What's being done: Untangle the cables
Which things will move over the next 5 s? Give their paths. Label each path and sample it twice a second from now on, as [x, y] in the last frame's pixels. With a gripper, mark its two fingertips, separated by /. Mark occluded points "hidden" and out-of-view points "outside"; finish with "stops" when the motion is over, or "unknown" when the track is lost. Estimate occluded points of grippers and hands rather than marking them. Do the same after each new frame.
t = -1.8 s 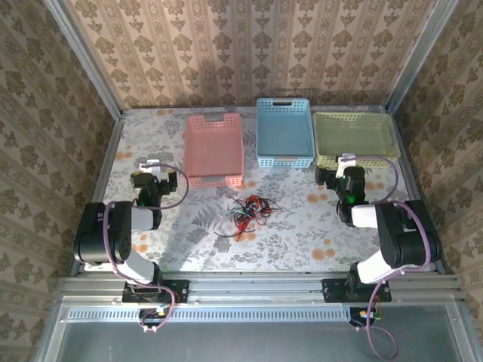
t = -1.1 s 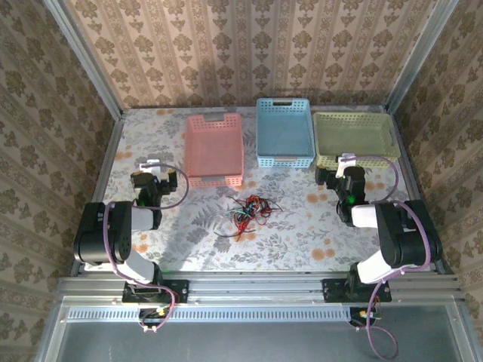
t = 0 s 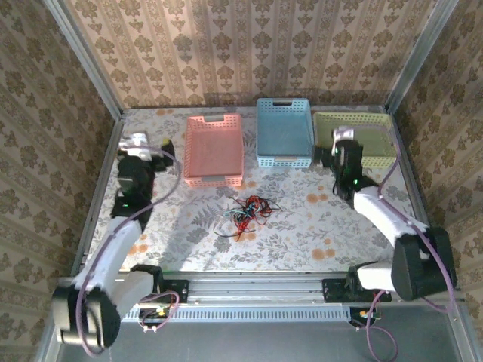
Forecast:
red cable: [253, 210] [253, 210] [253, 210] [251, 211] [250, 210] [251, 205] [260, 201] [267, 203] [269, 209] [272, 214] [273, 213]
black cable: [251, 210] [251, 210] [251, 210] [250, 210] [249, 209] [248, 204] [257, 199] [263, 201] [265, 206] [266, 210] [267, 210]
green cable: [237, 213] [237, 213] [237, 213] [237, 213] [236, 212] [238, 203] [249, 197] [256, 200] [257, 207] [259, 214] [260, 213]
tangle of red and black cables: [250, 213] [250, 213] [250, 213] [250, 213] [248, 213] [248, 208] [257, 203] [264, 205] [265, 211] [267, 216] [268, 216]
robot's left gripper: [133, 144]/[164, 140] [131, 186]/[152, 171] [179, 203]/[200, 192] [180, 203]/[201, 190] [182, 193]/[205, 182] [184, 194]/[206, 183] [191, 195]/[212, 185] [203, 191]/[224, 184] [231, 202]/[246, 200] [247, 204]/[263, 206] [257, 209]/[270, 213]
robot's right gripper: [321, 146]/[350, 146] [311, 173]/[329, 175] [269, 214]/[286, 211] [250, 218]/[264, 214] [250, 208]/[256, 206] [253, 205]/[254, 205] [267, 193]/[268, 192] [276, 205]/[286, 202] [281, 204]/[292, 201] [279, 203]/[284, 203] [280, 201]/[280, 201]

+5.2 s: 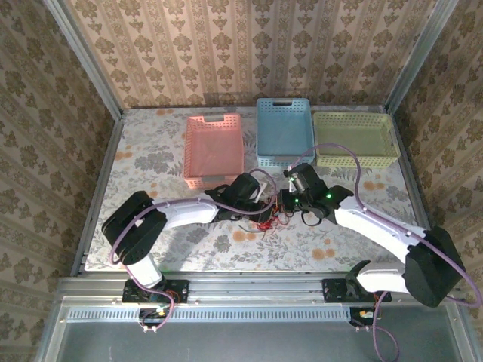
red cable: [273, 213] [280, 198] [276, 198] [268, 203] [261, 207] [259, 210] [261, 210] [265, 206] [276, 192] [294, 171] [301, 142]
black cable: [267, 210] [270, 203] [264, 205] [255, 210] [247, 215] [248, 214] [254, 212] [259, 205] [254, 199] [242, 196] [237, 197]
green cable: [261, 213] [265, 206] [262, 211] [256, 219] [249, 228] [250, 228] [255, 228] [258, 222] [253, 216] [241, 213] [237, 215]
tangle of red and black cables: [269, 215] [272, 206] [267, 208] [259, 213] [250, 219] [252, 219] [257, 217] [261, 213] [257, 208] [246, 204] [241, 205]
robot's left gripper: [263, 210]/[269, 213] [260, 210]/[261, 210] [246, 209]/[247, 210] [229, 210]/[232, 211] [218, 209]/[233, 213] [232, 207]/[244, 210] [240, 212]/[254, 216] [259, 215]/[259, 215] [251, 208]/[251, 208] [226, 204]/[226, 204] [208, 209]/[209, 209]
robot's right gripper: [280, 199]/[281, 199] [292, 184]/[293, 184] [303, 158]/[304, 158] [310, 174]/[312, 174] [296, 199]/[306, 199] [258, 211]/[267, 209] [261, 206]/[262, 206] [265, 203]/[265, 203] [295, 174]/[296, 174] [341, 144]/[342, 144] [363, 93]/[364, 93]

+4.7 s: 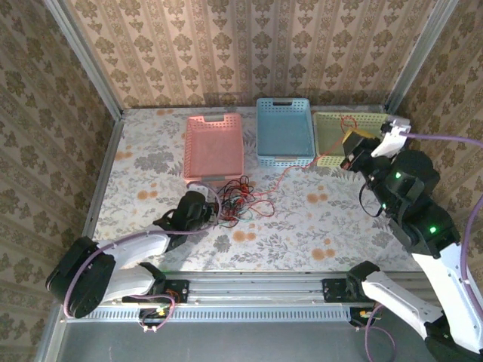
red cable: [302, 161] [300, 125] [296, 103] [288, 111] [280, 132] stops
black cable: [236, 195] [237, 200] [239, 204] [242, 203] [247, 202] [256, 198] [262, 193] [267, 188] [273, 183] [297, 152] [317, 114]
green cable: [235, 211] [238, 219] [240, 225] [244, 224] [249, 221] [255, 218] [252, 216] [249, 213] [245, 211] [241, 211] [239, 211]
tangle of red and black cables: [241, 202] [242, 208] [244, 212] [248, 213] [252, 211] [260, 208] [258, 207] [256, 205] [254, 204] stops
robot's left gripper: [217, 206]/[217, 206] [208, 209]/[209, 209] [223, 218]/[223, 218] [224, 217]/[225, 217] [230, 212]/[231, 212] [241, 208]/[242, 208] [248, 204]/[248, 205] [246, 204]/[246, 204] [230, 205]/[231, 205] [225, 206]/[225, 206] [222, 205]/[222, 205]
robot's right gripper: [353, 129]/[354, 129] [349, 67]/[349, 67] [307, 56]/[308, 56] [291, 86]/[292, 86] [287, 121]/[298, 122] [289, 175]/[299, 176] [286, 202]/[295, 203] [286, 200]/[287, 200] [310, 173]/[311, 173] [350, 135]/[351, 135] [383, 80]/[384, 80]

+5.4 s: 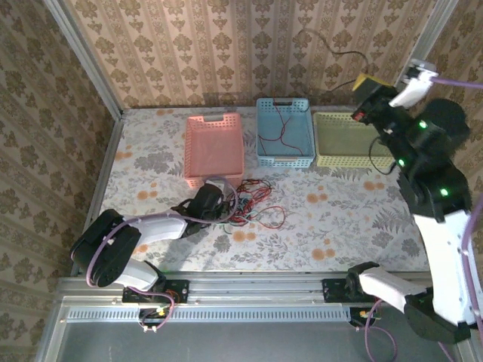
black cable: [331, 78] [289, 102] [251, 107] [228, 128] [219, 150] [222, 156] stops
green cable: [240, 211] [257, 223] [255, 223] [255, 223] [255, 223] [255, 223] [255, 223] [255, 223] [255, 223] [254, 222] [254, 217]
tangle of red and black cables: [252, 204] [266, 209] stops
robot's left gripper: [227, 207]/[227, 207] [237, 205]/[253, 210] [175, 182]/[202, 179] [162, 200]/[189, 194] [167, 201]/[193, 195] [190, 199]/[212, 195] [233, 199]/[251, 202] [241, 202]/[251, 204] [245, 202]/[245, 203] [242, 200]/[243, 200] [231, 200]/[247, 203]
robot's right gripper: [364, 75]/[365, 75] [315, 83]/[315, 83] [270, 87]/[270, 87] [232, 110]/[232, 110] [222, 140]/[228, 140] [246, 144]/[258, 142] [276, 200]/[288, 198] [272, 200]/[272, 200] [284, 188]/[285, 188] [276, 223]/[286, 222] [268, 228]/[268, 228]

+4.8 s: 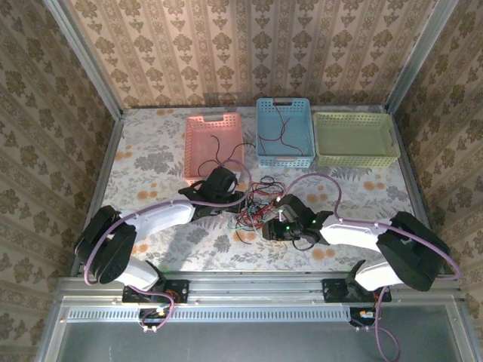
green cable: [254, 220] [254, 212] [260, 189] [283, 157] [307, 126] [328, 106] [341, 133] [345, 146] stops
robot's left gripper: [241, 200]/[243, 200] [224, 212]/[241, 214] [230, 214]/[242, 214] [229, 213]/[242, 214] [212, 195]/[237, 198] [192, 199]/[217, 200] [196, 201]/[221, 202] [203, 201]/[228, 202] [209, 194]/[232, 197] [200, 183]/[223, 181] [213, 192]/[234, 190]
robot's right gripper: [265, 230]/[274, 230] [266, 204]/[266, 204] [275, 171]/[275, 171] [303, 114]/[304, 114] [316, 95]/[316, 95] [345, 85]/[346, 85] [357, 130]/[359, 131] [343, 134]/[353, 141] [300, 201]/[308, 201] [305, 199]/[316, 200] [281, 195]/[288, 195]

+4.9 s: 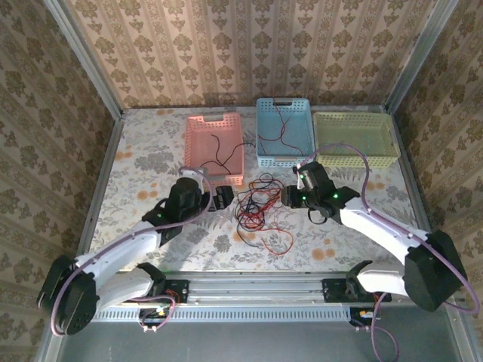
tangle of red and black cables: [262, 210] [261, 210] [261, 210] [269, 205] [275, 203] [279, 204] [281, 205] [281, 207] [277, 206] [276, 205] [273, 203]
robot's left gripper: [209, 191]/[230, 189] [229, 201]/[245, 200] [237, 199]/[238, 199] [234, 194]/[234, 194] [228, 203]/[228, 203] [220, 195]/[237, 196] [260, 154]/[280, 168] [284, 155]/[284, 156] [263, 129]/[263, 129] [256, 125]/[257, 125] [246, 115]/[247, 115]
robot's right gripper: [284, 194]/[292, 194] [268, 206]/[276, 206] [269, 200]/[269, 199] [290, 173]/[290, 173] [315, 122]/[316, 122] [318, 76]/[319, 76] [304, 63]/[305, 63] [302, 97]/[320, 93] [277, 183]/[289, 179] [251, 182]/[262, 177] [263, 202]/[282, 191]

